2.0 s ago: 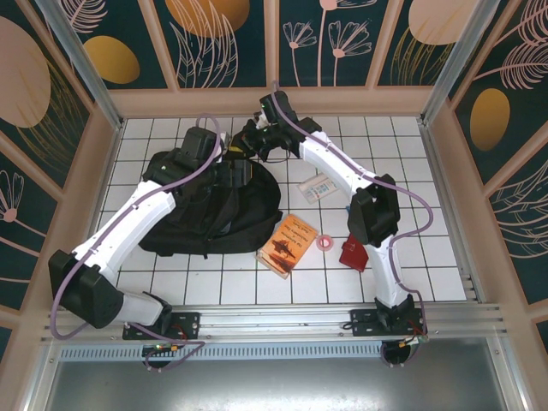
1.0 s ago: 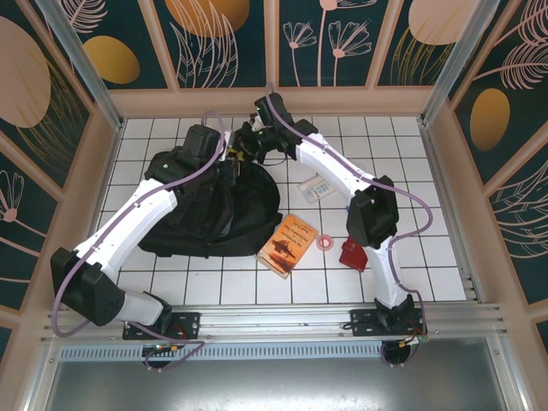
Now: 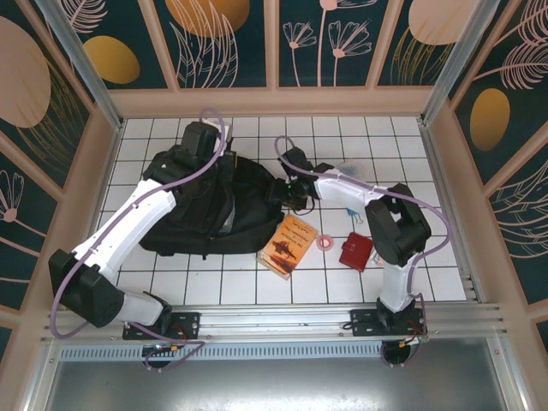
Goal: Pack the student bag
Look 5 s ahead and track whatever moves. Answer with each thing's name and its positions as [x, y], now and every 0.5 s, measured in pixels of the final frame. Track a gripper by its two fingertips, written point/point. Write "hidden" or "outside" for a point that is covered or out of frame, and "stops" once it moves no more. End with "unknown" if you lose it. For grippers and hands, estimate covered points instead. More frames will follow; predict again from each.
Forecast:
black backpack: [211, 205] [220, 194] [230, 183] [230, 187] [230, 187] [230, 187] [230, 187] [229, 187] [231, 180] [226, 178] [221, 176]
blue binder clip: [355, 212] [355, 212] [355, 212] [355, 212] [355, 212] [355, 212] [353, 210] [313, 165] [252, 172] hidden hidden
slim translucent case: [227, 215] [234, 204] [241, 193] [239, 198] [239, 198] [239, 198] [239, 198] [239, 198] [248, 193] [244, 191] [240, 189]
robot's left gripper: [230, 158]/[231, 159] [238, 147]/[239, 147] [245, 141]/[246, 141] [230, 150]/[232, 150] [235, 149]/[236, 149] [240, 150]/[241, 150] [242, 150]/[242, 150] [242, 148]/[242, 148] [241, 135]/[242, 135] [241, 132]/[242, 132] [244, 129]/[244, 128]
robot's right gripper: [271, 199]/[285, 204] [274, 205]/[284, 209] [267, 203]/[284, 211] [305, 176]/[323, 187] [359, 199]/[368, 212] [359, 204]/[362, 215] [358, 205]/[358, 205] [321, 166]/[321, 166] [252, 166]/[252, 167] [223, 171]/[223, 171] [201, 162]/[208, 171]

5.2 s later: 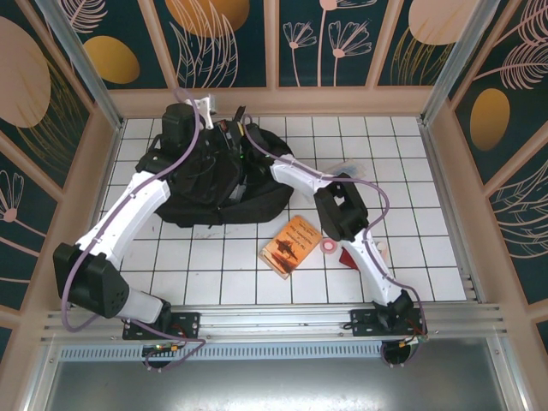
small pink and white stapler: [379, 253] [379, 253] [379, 253] [379, 253] [379, 253] [378, 252] [357, 235] [303, 196] [259, 164] hidden hidden
slim translucent case: [239, 188] [244, 194] [242, 196] [242, 198] [242, 198] [242, 198] [243, 198] [246, 198] [245, 197] [232, 193] hidden
robot's left gripper: [239, 128]/[240, 127] [224, 132]/[225, 131] [223, 137]/[224, 137] [226, 140]/[227, 139] [226, 140]/[227, 139] [227, 140]/[228, 140] [227, 140]/[228, 140] [230, 142]/[231, 141] [232, 131]/[233, 131] [235, 125]/[236, 124] [231, 125]/[231, 125]
robot's right gripper: [206, 168]/[215, 179] [235, 159]/[248, 172] [292, 157]/[308, 167] [376, 228]/[395, 250] [371, 245]/[387, 263] [373, 248]/[380, 258] [378, 233]/[385, 241] [324, 191]/[332, 197] [242, 161]/[250, 165] [207, 163]/[217, 171] [208, 168]/[225, 181]

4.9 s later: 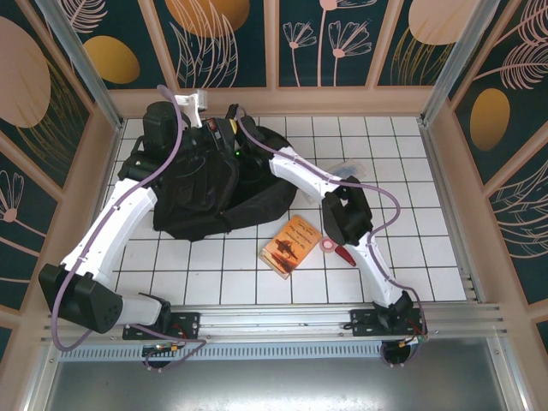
clear plastic stationery packet: [332, 182] [332, 182] [332, 182] [332, 182] [332, 182] [332, 182] [331, 182] [325, 184] [317, 189] stops
robot's left gripper: [233, 124]/[234, 124] [224, 127]/[225, 127] [226, 132]/[227, 132] [236, 134]/[236, 134] [243, 137]/[244, 137] stops
robot's right gripper: [202, 167]/[219, 180] [231, 161]/[249, 174] [311, 135]/[325, 148] [367, 157]/[378, 174] [366, 160]/[375, 176] [363, 162]/[373, 176] [354, 156]/[364, 169] [339, 161]/[346, 172] [347, 165]/[356, 178] [342, 175]/[351, 188] [336, 171]/[345, 183]

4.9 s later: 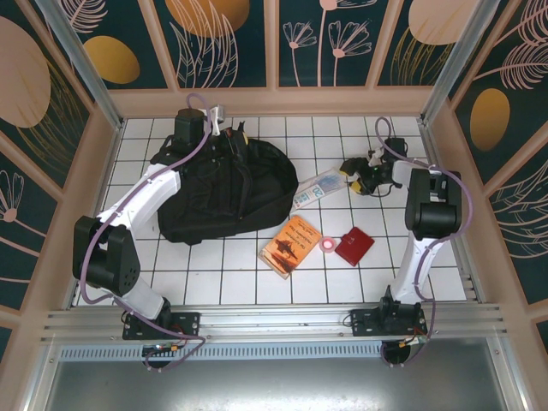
black backpack: [222, 188] [222, 188] [222, 188] [225, 183] [224, 178] [221, 171] [220, 172] [219, 179] [218, 186] [217, 190] [217, 192]
clear plastic stationery packet: [317, 189] [312, 185] [312, 183] [321, 139] [292, 131] [245, 140] hidden hidden hidden hidden hidden
robot's left gripper: [244, 139]/[245, 139] [245, 140]/[245, 140] [245, 140]/[245, 140] [232, 129]/[233, 129] [229, 125]/[230, 125] [227, 113]/[227, 113] [222, 108]/[223, 108] [217, 112]/[218, 111] [218, 133]/[219, 132] [215, 144]/[216, 143] [215, 144]/[215, 144]
robot's right gripper: [339, 172]/[349, 184] [321, 175]/[325, 182] [323, 177]/[323, 177] [350, 133]/[351, 133] [304, 127]/[305, 127] [251, 139]/[252, 139] [221, 146]/[233, 152] [237, 137]/[253, 140] [309, 172]/[326, 180] [338, 227]/[364, 242] [338, 234]/[359, 249]

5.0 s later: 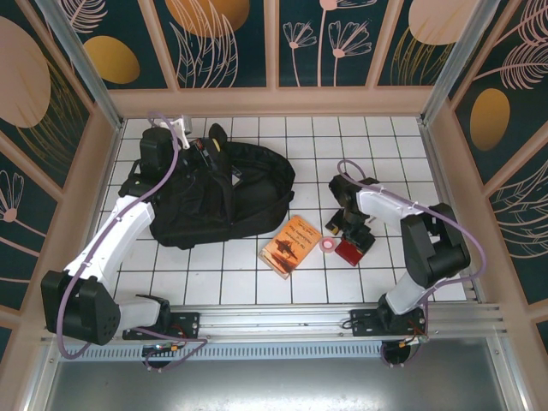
black backpack: [217, 192] [217, 192] [216, 192] [216, 193] [217, 188] [225, 178] [222, 179] [223, 189] [216, 190] stops
red wallet: [355, 246] [356, 246] [355, 241] [343, 212] [277, 149] [230, 143] hidden hidden hidden hidden hidden
robot's left gripper: [215, 144]/[215, 144] [216, 145]/[216, 144] [217, 145]/[217, 144] [220, 144]/[221, 143] [224, 133]/[224, 133] [221, 118]/[222, 118] [216, 117]/[217, 117] [211, 129]/[212, 129] [204, 139]/[204, 139] [203, 145]/[203, 144] [202, 145]/[203, 144]
robot's right gripper: [338, 234]/[359, 249] [345, 240]/[360, 251] [353, 237]/[354, 238] [344, 207]/[345, 207] [272, 150]/[273, 150] [220, 161]/[221, 161] [210, 163]/[226, 169] [230, 145]/[248, 149] [291, 181]/[311, 184] [318, 242]/[341, 243] [322, 255]/[343, 256]

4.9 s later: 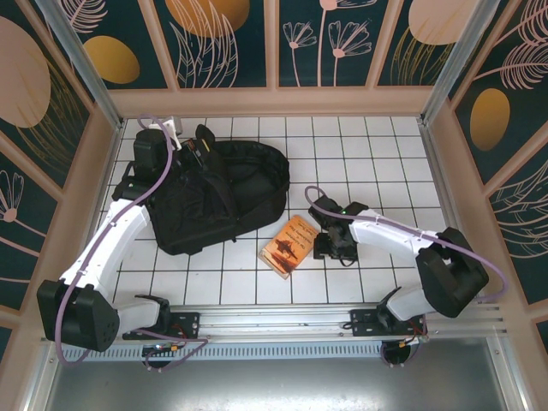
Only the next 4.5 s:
robot's left gripper: [202, 145]/[203, 144] [202, 144]/[203, 144] [203, 145]/[204, 145] [204, 145]/[205, 145] [208, 145]/[208, 145] [213, 147]/[214, 147] stops
robot's right gripper: [322, 255]/[344, 256] [320, 252]/[342, 254] [322, 250]/[342, 251] [323, 248]/[339, 248] [326, 234]/[339, 235] [323, 209]/[342, 212] [322, 225]/[346, 234] [321, 229]/[341, 240] [326, 231]/[340, 239] [322, 187]/[336, 195]

